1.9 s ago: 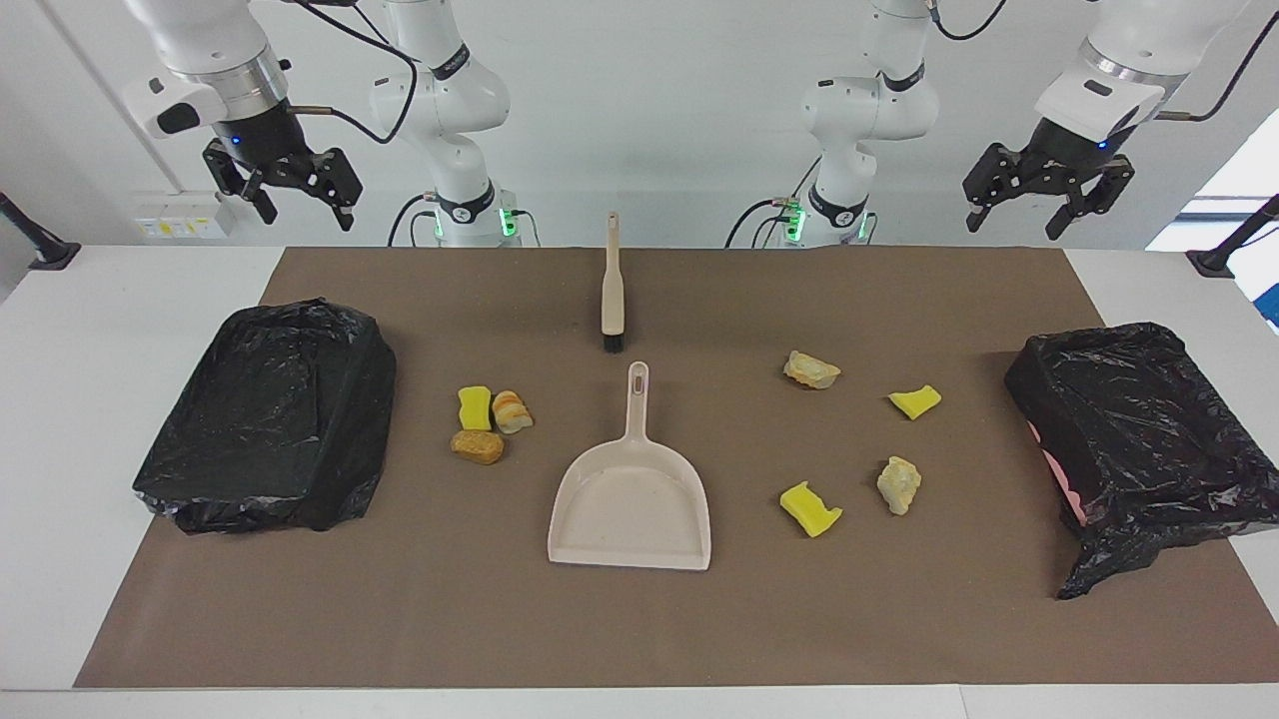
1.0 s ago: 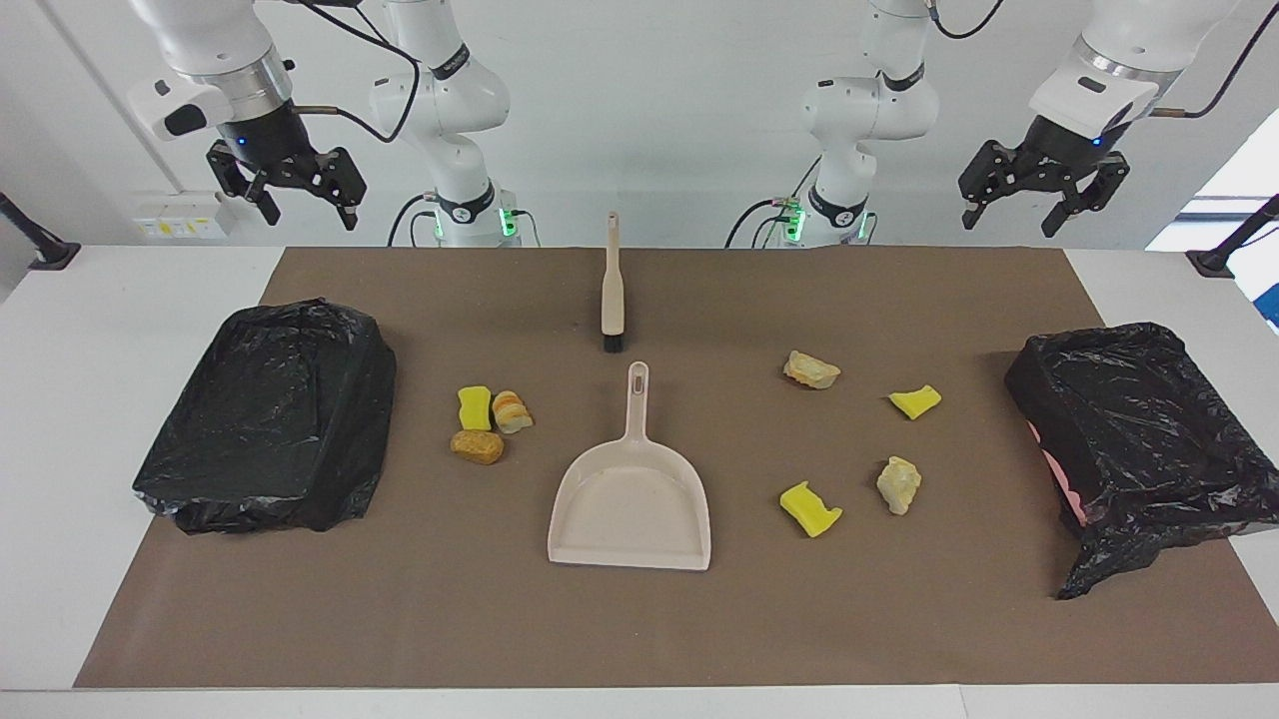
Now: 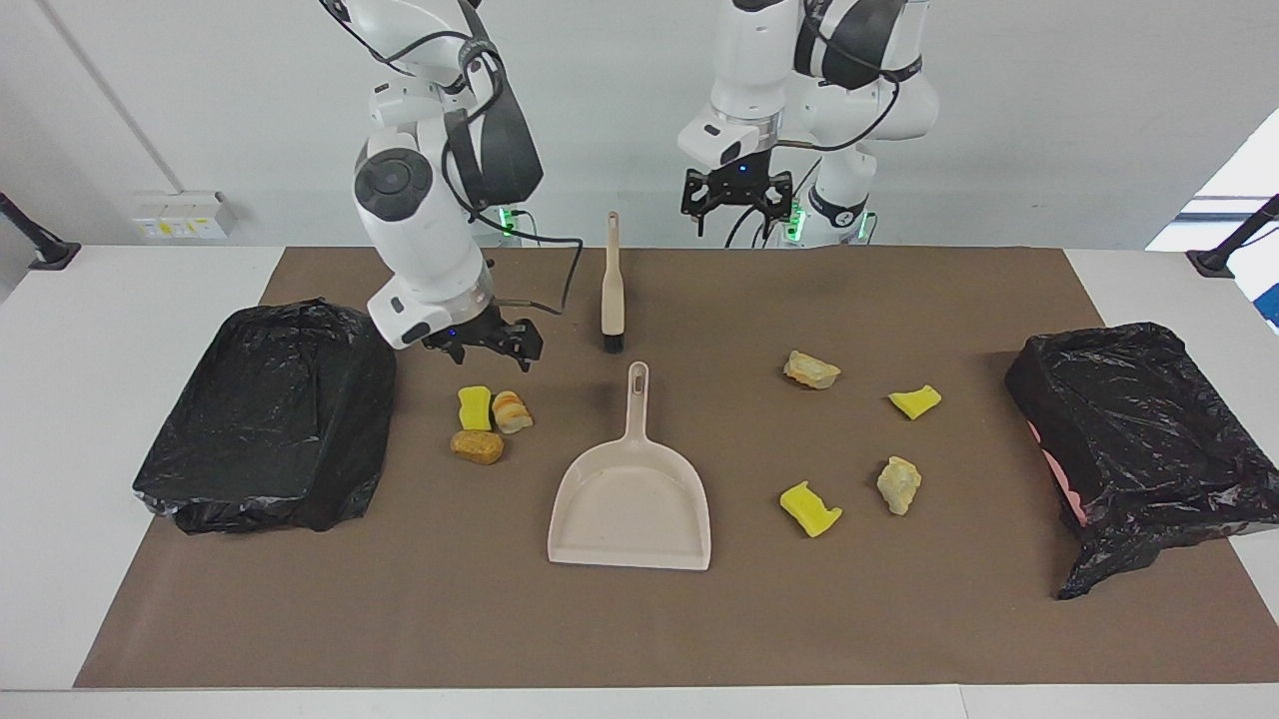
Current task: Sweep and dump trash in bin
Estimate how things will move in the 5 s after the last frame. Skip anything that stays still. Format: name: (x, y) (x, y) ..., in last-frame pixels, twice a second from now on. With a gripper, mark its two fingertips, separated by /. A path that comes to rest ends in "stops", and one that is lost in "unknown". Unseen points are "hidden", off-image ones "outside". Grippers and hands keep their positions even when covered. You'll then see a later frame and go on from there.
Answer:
beige dustpan: (630, 493) (630, 493) (630, 493) (630, 493) (625, 495) (620, 494) (615, 485) (619, 437) (659, 406) (688, 397) (693, 393)
beige hand brush with black bristles: (614, 290) (614, 290) (614, 290) hidden hidden hidden (712, 316) (828, 356) (952, 380) (962, 375) (930, 362)
robot's left gripper: (708, 231)/(768, 233) (620, 242)/(670, 244) (592, 234)/(639, 237) (594, 249)/(637, 251) (608, 254)/(620, 254) (641, 261)/(654, 260) (721, 273)/(735, 271) (817, 304)/(832, 301) (920, 335)/(934, 332) (936, 335)/(949, 332) (901, 313)/(914, 311)
robot's right gripper: (460, 356)/(521, 362) (546, 386)/(602, 394) (597, 401)/(653, 407) (612, 400)/(667, 404) (624, 403)/(655, 406) (617, 404)/(635, 404) (551, 380)/(571, 374) (533, 369)/(548, 355) (569, 365)/(579, 351) (602, 362)/(611, 348) (614, 353)/(623, 340)

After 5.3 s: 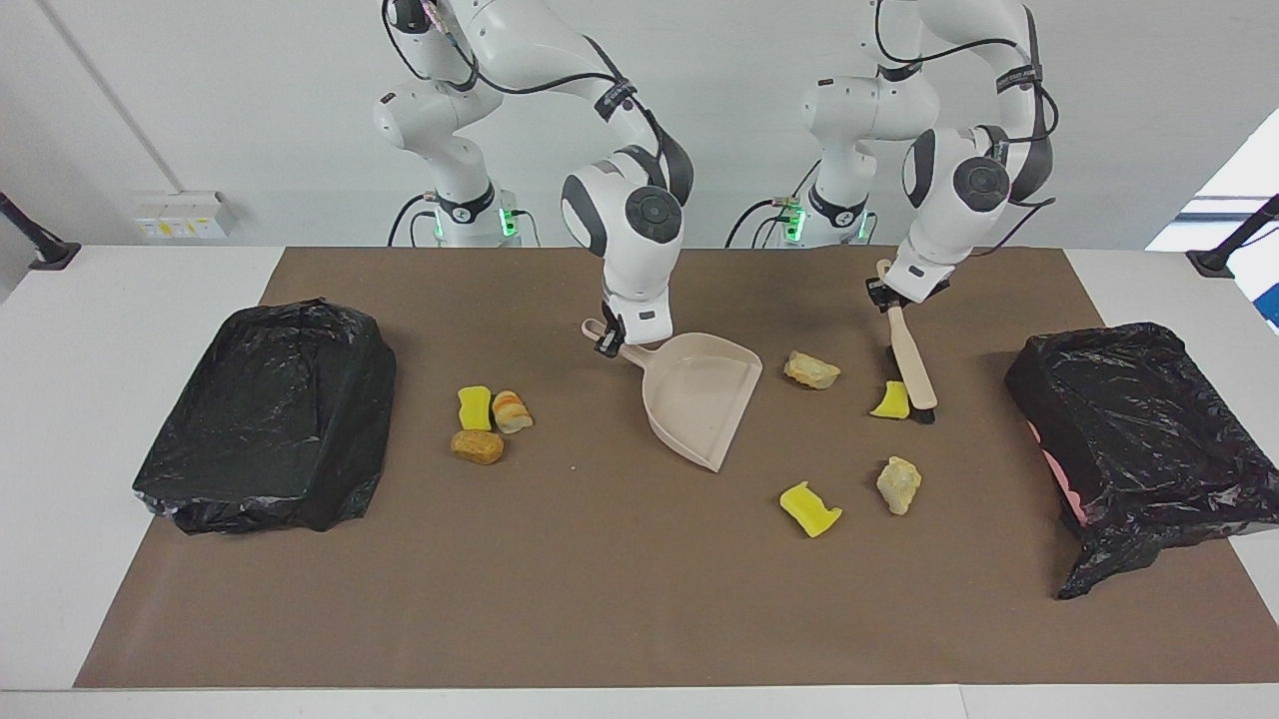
beige hand brush with black bristles: (909, 354) (858, 347) (798, 350) (754, 358) (750, 357) (858, 410) (898, 436) (933, 471) (861, 467) (819, 442) (770, 402)
yellow-green sponge piece: (893, 401) (854, 399) (794, 408) (735, 427) (708, 427) stops
yellow-green sponge piece: (809, 509) (809, 509) (809, 509) (809, 509) (809, 509) (809, 509) (809, 509) (809, 509) (803, 509) (768, 502) (749, 493)
striped croissant piece: (811, 369) (805, 369) (777, 375) (742, 385) (718, 382) stops
pale bread chunk: (899, 483) (899, 483) (899, 483) (899, 483) (899, 483) (899, 483) (899, 483) (896, 483) (829, 481) (788, 450) (747, 415)
robot's left gripper: (886, 308)/(899, 307) (832, 303)/(844, 300) (771, 310)/(783, 308) (720, 316)/(733, 317) (742, 300)/(755, 303) (844, 345)/(859, 348) (942, 398)/(958, 401) (928, 409)/(944, 412) (868, 409)/(884, 413) (841, 390)/(855, 396) (777, 345)/(790, 350)

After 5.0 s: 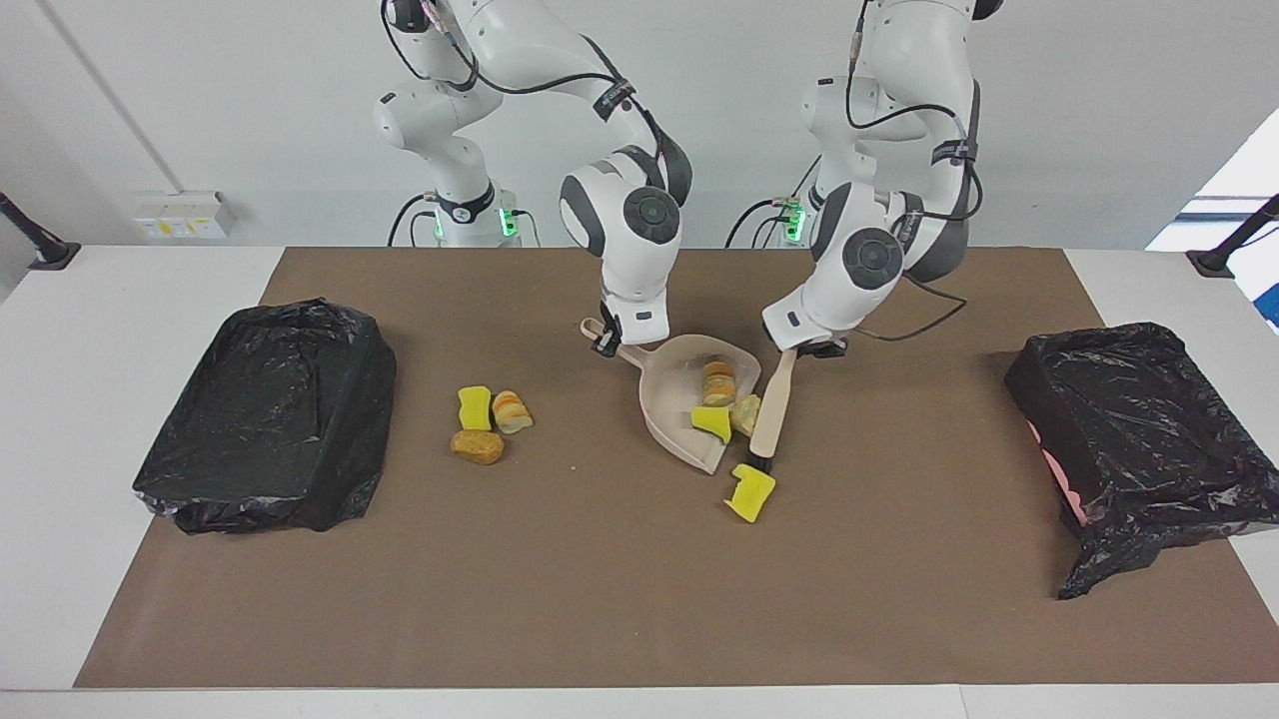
beige dustpan: (691, 393) (691, 393) (691, 393) (691, 393) (691, 393) (691, 393) (691, 394) (690, 395) (687, 396) (630, 402) (494, 414)
beige hand brush with black bristles: (771, 403) (741, 371) (747, 371) (788, 431) (800, 478) (782, 435) (748, 396) (713, 393) (736, 371) (752, 329) (712, 296)
yellow-green sponge piece: (712, 421) (689, 418) (687, 417) (687, 417) (687, 417) (686, 417) (676, 410) (659, 398) (659, 405) (599, 412) (455, 419)
yellow-green sponge piece: (749, 493) (749, 493) (749, 493) (749, 493) (747, 482) (737, 447) (707, 415) (669, 422) (671, 429) (603, 438) (444, 448)
striped croissant piece: (719, 382) (699, 374) (697, 373) (697, 373) (697, 373) (697, 373) (691, 375) (675, 379) (674, 380) (620, 386) (489, 398)
pale bread chunk: (747, 415) (727, 402) (747, 409) (743, 411) (743, 411) (746, 402) (738, 379) (701, 368) (703, 372) (657, 380) (532, 390)
robot's left gripper: (779, 346)/(792, 351) (736, 312)/(750, 315) (762, 330)/(777, 332) (817, 406)/(833, 409) (811, 426)/(825, 433) (819, 374)/(832, 383) (755, 341)/(768, 347) (721, 336)/(734, 340) (757, 297)/(771, 301) (755, 268)/(769, 268) (697, 248)/(710, 247)
robot's right gripper: (611, 353)/(620, 340) (611, 353)/(620, 340) (611, 353)/(620, 340) (611, 353)/(620, 340) (611, 353)/(620, 340) (611, 353)/(620, 340) (611, 353)/(620, 340) (609, 354)/(618, 341) (609, 354)/(618, 341) (569, 354)/(581, 342) (418, 350)/(436, 338)

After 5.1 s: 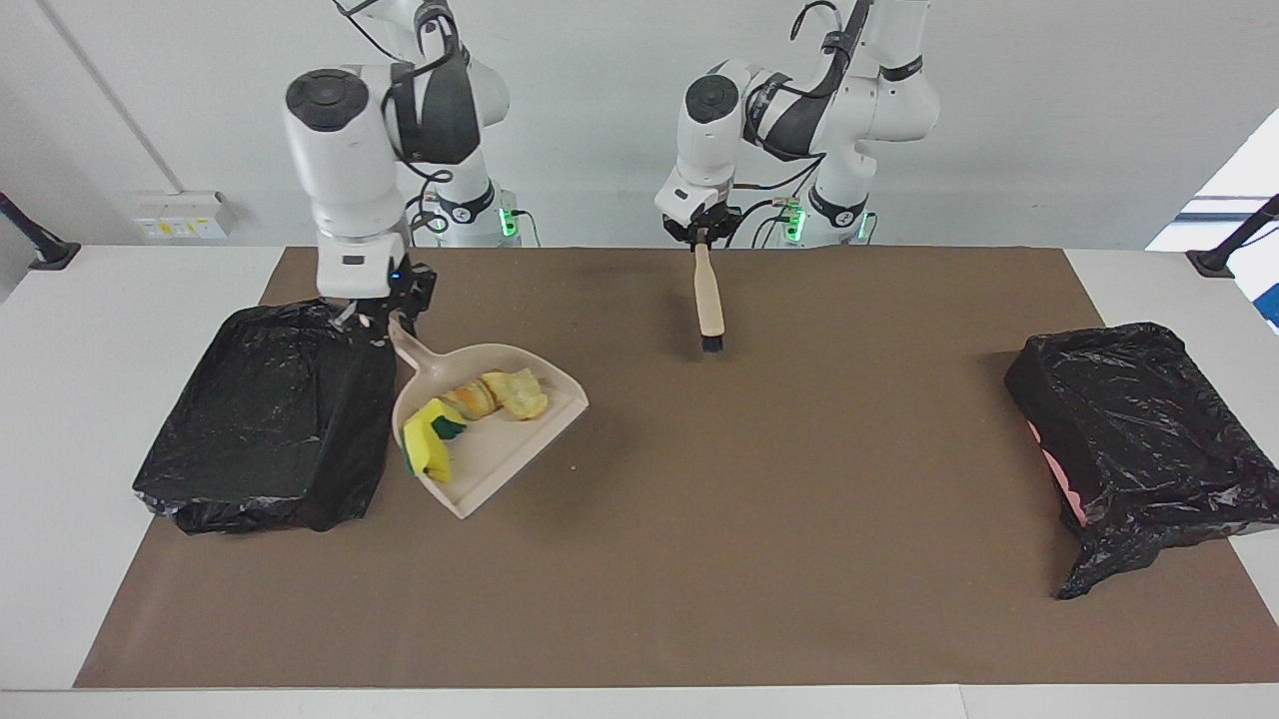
beige dustpan: (478, 415) (300, 393) (222, 380) (184, 375) (182, 374) (185, 373) (172, 366) (174, 347) (216, 332) (292, 349) (364, 371)
beige hand brush with black bristles: (707, 292) (689, 286) (687, 284) stops
yellow-green sponge piece: (438, 419) (262, 401) (183, 386) (175, 384) (225, 378) (268, 382) (283, 391) (284, 394) (288, 395) hidden hidden
yellow-green sponge piece: (426, 449) (242, 429) (170, 412) (187, 410) (239, 402) (280, 405) (300, 414) (299, 417) (300, 417) hidden hidden
striped croissant piece: (474, 399) (298, 377) (218, 364) (181, 358) (209, 356) (235, 357) (245, 365) (242, 386) (233, 397) stops
pale bread chunk: (518, 391) (342, 367) (265, 352) (235, 345) (252, 342) (267, 344) (265, 348) (266, 349) hidden hidden hidden
robot's left gripper: (693, 248)/(706, 247) (673, 244)/(686, 243) (673, 244)/(686, 243) (659, 243)/(696, 243) (693, 266)/(744, 273) (816, 261)/(878, 274) (919, 241)/(993, 255) (954, 245)/(1031, 258) (961, 242)/(1038, 254) (959, 234)/(1034, 244) (967, 234)/(1041, 242)
robot's right gripper: (394, 351)/(412, 338) (213, 339)/(233, 326) (87, 322)/(108, 309) (50, 328)/(67, 313) (48, 343)/(59, 326) (50, 362)/(51, 344) (50, 365)/(46, 345) (39, 319)/(38, 298) (104, 281)/(115, 263) (194, 268)/(215, 256) (319, 281)/(342, 275)

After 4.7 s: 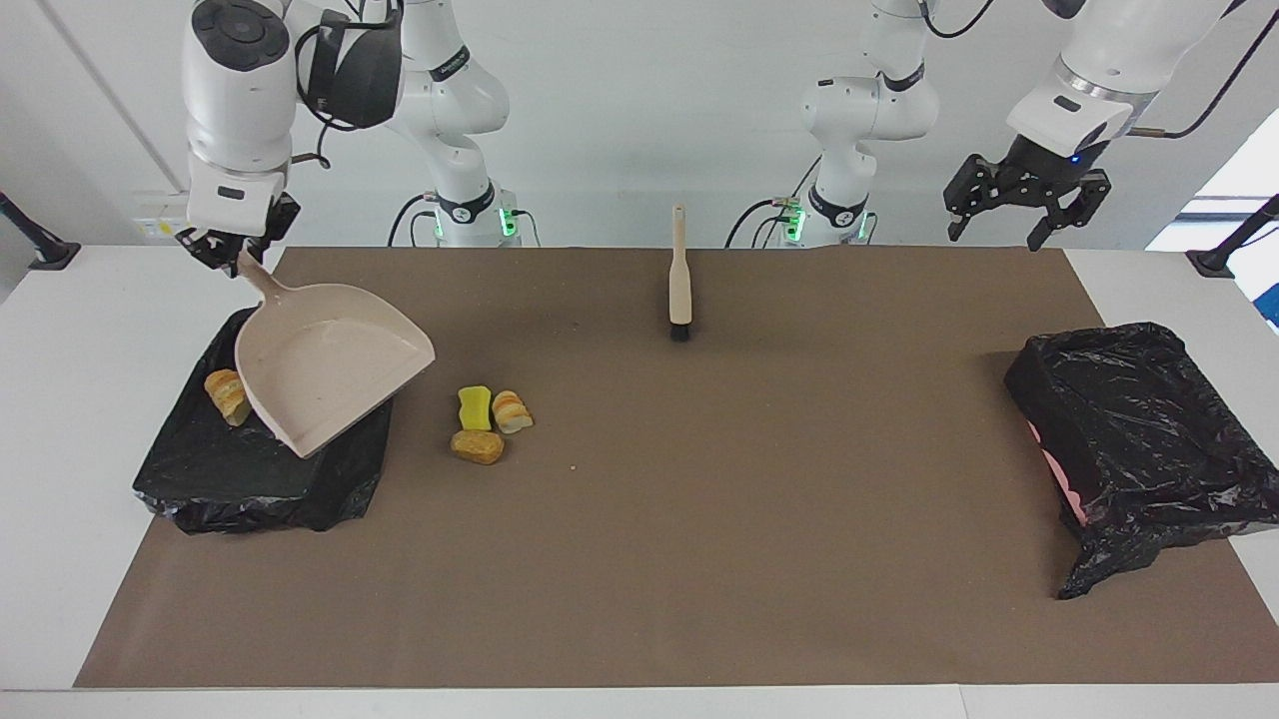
beige dustpan: (324, 359) (387, 378) (539, 430) (647, 493) (700, 507) (705, 506) stops
robot's left gripper: (962, 234)/(1037, 242) (969, 235)/(1043, 242) (972, 235)/(1045, 242) (969, 234)/(1043, 241) (968, 233)/(1042, 241) (967, 235)/(1042, 246) (925, 311)/(999, 326) (845, 374)/(916, 394) (760, 413)/(826, 424) (694, 421)/(754, 426) (682, 426)/(733, 430)
robot's right gripper: (242, 274)/(264, 265) (379, 286)/(402, 283) (532, 337)/(554, 337) (654, 399)/(674, 400) (700, 413)/(718, 413) (694, 414)/(724, 414) (654, 351)/(713, 353) (645, 263)/(701, 263) (652, 230)/(701, 230) stops

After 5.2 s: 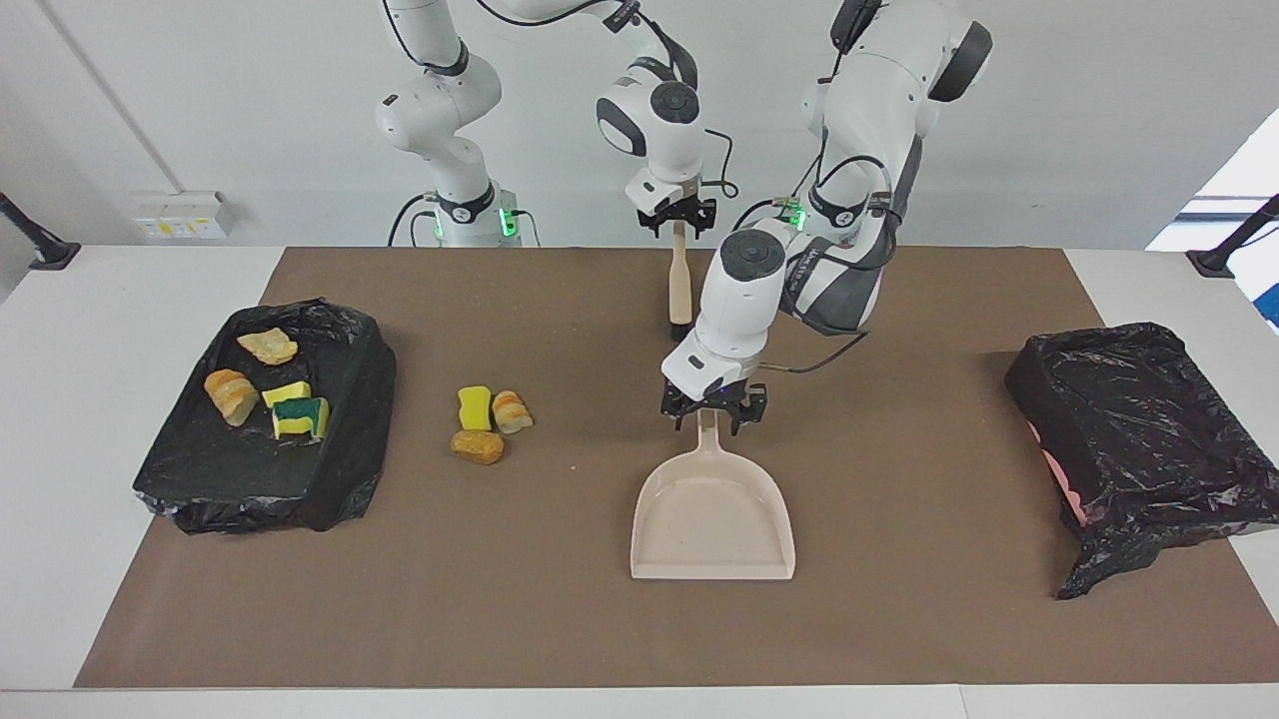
beige dustpan: (712, 505) (710, 506) (697, 511) (696, 475) (691, 440) (685, 417) stops
beige hand brush with black bristles: (679, 280) (672, 280) (642, 280) (527, 316) (467, 352) (472, 376) (523, 377) (607, 370) (605, 364) (496, 396) (424, 433)
yellow-green sponge piece: (474, 407) (474, 407) (474, 407) (474, 407) (482, 408) (494, 409) (548, 411) (638, 406) (671, 405) stops
striped croissant piece: (512, 411) (512, 411) (512, 411) (512, 411) (516, 411) (522, 411) (575, 413) (670, 408) (702, 409) stops
robot's left gripper: (686, 426)/(728, 430) (696, 429)/(715, 430) (735, 403)/(753, 412) (755, 391)/(768, 404) (759, 383)/(767, 399) stops
robot's right gripper: (667, 237)/(690, 237) (668, 235)/(681, 236) (589, 231)/(603, 233) (474, 272)/(489, 274) (438, 307)/(454, 309) (462, 318)/(477, 319) (541, 321)/(555, 320) (623, 308)/(637, 306) (560, 302)/(575, 301) (407, 348)/(423, 346) (437, 373)/(452, 370)

